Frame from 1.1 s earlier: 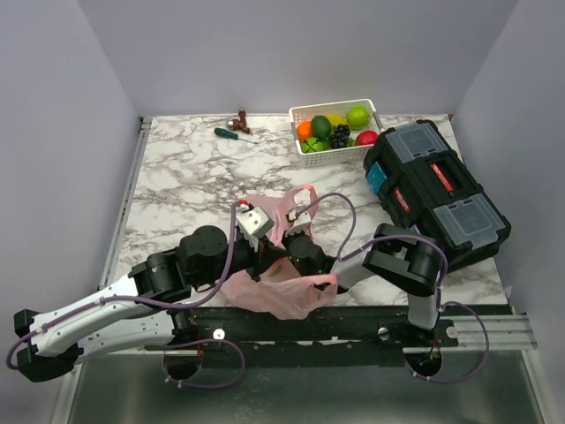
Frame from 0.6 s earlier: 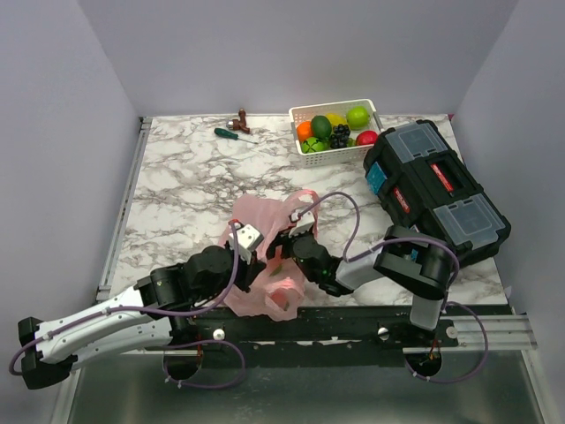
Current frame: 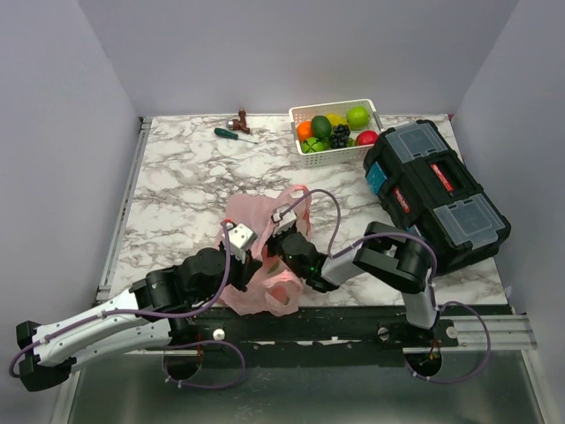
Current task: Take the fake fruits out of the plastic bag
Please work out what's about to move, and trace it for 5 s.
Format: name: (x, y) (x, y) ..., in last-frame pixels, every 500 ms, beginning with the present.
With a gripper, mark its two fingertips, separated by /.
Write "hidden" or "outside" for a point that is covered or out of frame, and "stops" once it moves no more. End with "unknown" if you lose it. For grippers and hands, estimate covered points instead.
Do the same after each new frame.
pink plastic bag: (262, 253) (254, 251) (256, 249) (249, 243) (248, 240) (246, 235) (228, 222) (215, 214) stops
red apple: hidden hidden hidden (274, 239) (303, 229) (333, 216) (331, 175) (335, 133) (337, 120) (338, 117) (340, 116)
robot's left gripper: (261, 262)/(262, 263) (263, 262)/(263, 263) (254, 256)/(255, 257) (251, 249)/(252, 249) (253, 245)/(254, 246) (236, 220)/(237, 220) (203, 191)/(204, 191) (203, 189)/(208, 189) (192, 186)/(215, 188) (186, 187)/(220, 189) (178, 178)/(218, 181)
robot's right gripper: (245, 237)/(270, 224) (233, 226)/(252, 217) (248, 227)/(267, 218) (257, 242)/(274, 231) (291, 223)/(312, 217) (320, 202)/(344, 202) (324, 161)/(346, 163) (326, 119)/(346, 123) (326, 110)/(345, 114) (329, 112)/(348, 115) (327, 116)/(353, 120)

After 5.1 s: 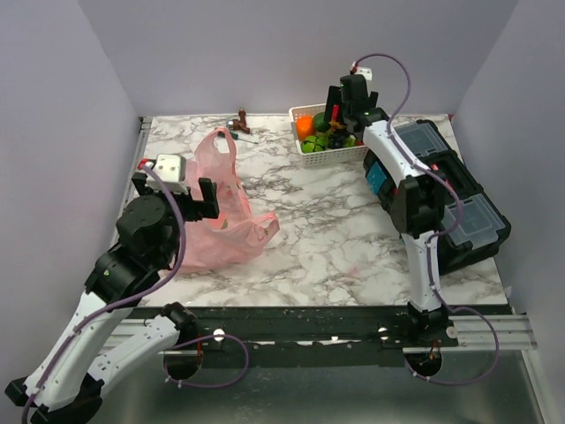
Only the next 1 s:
robot's left gripper: (174, 179)/(215, 182) (168, 195)/(207, 200) (138, 196)/(177, 204)
robot's right gripper: (332, 114)/(359, 118) (351, 142)/(381, 148) (401, 149)/(435, 153)

